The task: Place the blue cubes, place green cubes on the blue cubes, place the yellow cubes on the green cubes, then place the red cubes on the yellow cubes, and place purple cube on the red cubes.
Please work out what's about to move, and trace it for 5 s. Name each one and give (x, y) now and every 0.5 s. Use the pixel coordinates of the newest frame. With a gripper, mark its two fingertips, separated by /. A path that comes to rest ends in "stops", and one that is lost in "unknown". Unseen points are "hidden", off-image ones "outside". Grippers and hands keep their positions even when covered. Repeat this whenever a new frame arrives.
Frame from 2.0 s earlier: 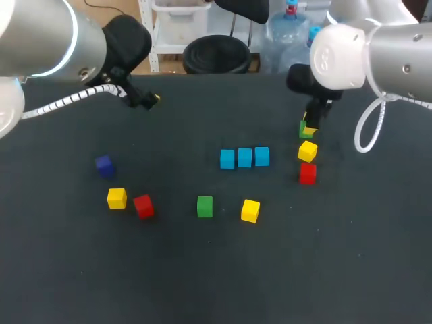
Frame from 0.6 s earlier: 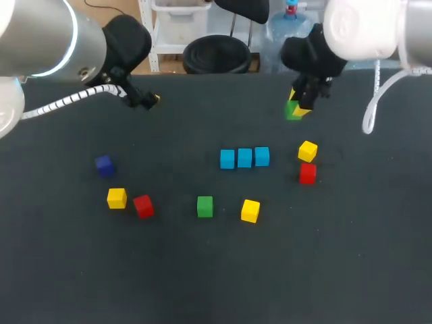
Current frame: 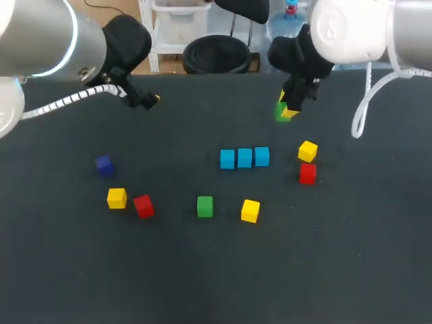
green cube: (283, 112) (277, 119) (270, 128) (262, 135) (258, 140) (257, 141) (258, 140) (257, 142) (257, 145) stops
robot's right gripper: (286, 115)/(284, 106) (279, 122)/(278, 114) (266, 131)/(265, 122) (265, 139)/(264, 130) (258, 144)/(258, 136) (259, 143)/(258, 134) (260, 143)/(259, 134) (259, 146)/(258, 137) (259, 149)/(258, 140) stops

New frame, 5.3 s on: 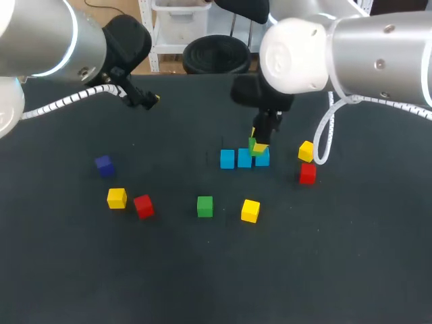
robot's right gripper: (258, 150)/(256, 141) (258, 151)/(256, 142) (257, 151)/(256, 142) (257, 151)/(256, 143) (258, 151)/(256, 143) (258, 152)/(256, 143) (258, 158)/(255, 140) (258, 160)/(256, 137) (258, 146)/(257, 123) (291, 111)/(296, 88) (322, 103)/(332, 80)

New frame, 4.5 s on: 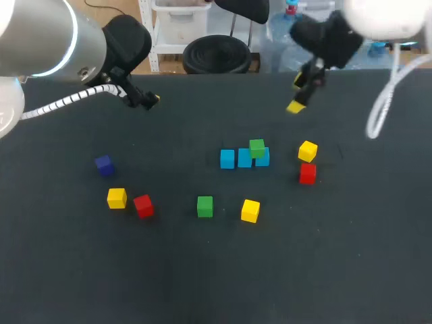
robot's left gripper: (126, 64)/(152, 98) (126, 64)/(152, 98) (126, 64)/(152, 98) (126, 64)/(152, 98) (126, 64)/(152, 98) (126, 64)/(152, 98) (133, 63)/(150, 105) (162, 105)/(173, 147) (176, 128)/(181, 169) (201, 151)/(197, 188) (197, 161)/(198, 193)
robot's right gripper: (291, 111)/(296, 88) (322, 103)/(332, 80) (329, 107)/(346, 77) (326, 112)/(351, 82) stops

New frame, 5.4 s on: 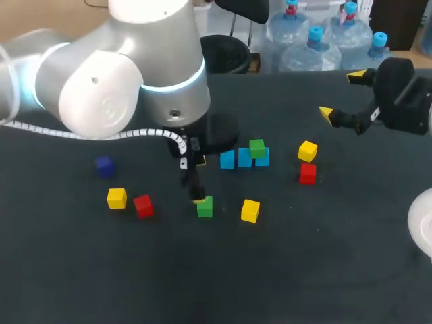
green cube: (205, 207) (205, 207) (205, 207) (205, 207) (205, 207) (206, 207) (209, 194) (214, 177) (218, 161) (222, 144) (227, 143)
robot's left gripper: (200, 164)/(201, 198) (202, 173)/(201, 209) (203, 182)/(203, 217) (205, 187)/(204, 219) (206, 192)/(204, 221) (207, 201)/(206, 212) (202, 183)/(201, 194) (210, 159)/(210, 170) (219, 152)/(218, 163) (221, 129)/(221, 139) (228, 137)/(227, 147)

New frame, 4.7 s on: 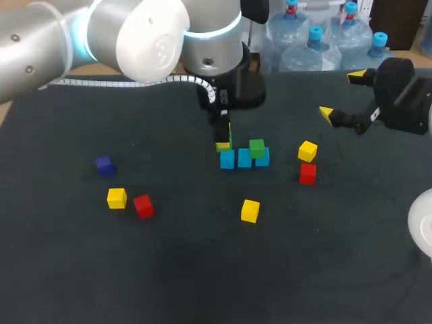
green cube: (224, 141) (228, 144) (232, 146) stops
robot's left gripper: (225, 134)/(224, 144) (230, 137)/(228, 147) (235, 138)/(234, 148) (237, 138)/(235, 148) (236, 139)/(235, 148) (237, 139)/(236, 149) (236, 140)/(235, 149) (237, 137)/(235, 154) (231, 115)/(233, 144) (208, 94)/(212, 123) (167, 84)/(182, 116)

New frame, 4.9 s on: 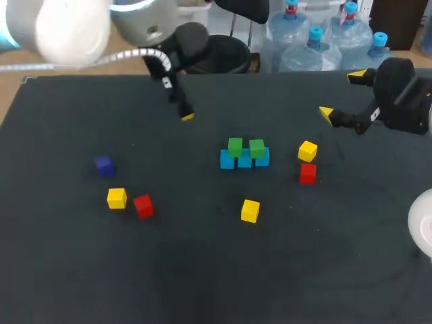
robot's left gripper: (174, 84)/(187, 115) (143, 80)/(166, 111) (121, 86)/(153, 113) stops
robot's right gripper: (324, 110)/(350, 80) (324, 110)/(350, 80) (324, 110)/(350, 80) (321, 109)/(346, 78) (323, 95)/(342, 59) (325, 92)/(331, 56) (323, 99)/(323, 69) (319, 105)/(320, 79) (314, 127)/(317, 103) (305, 131)/(311, 110) (305, 136)/(314, 117)

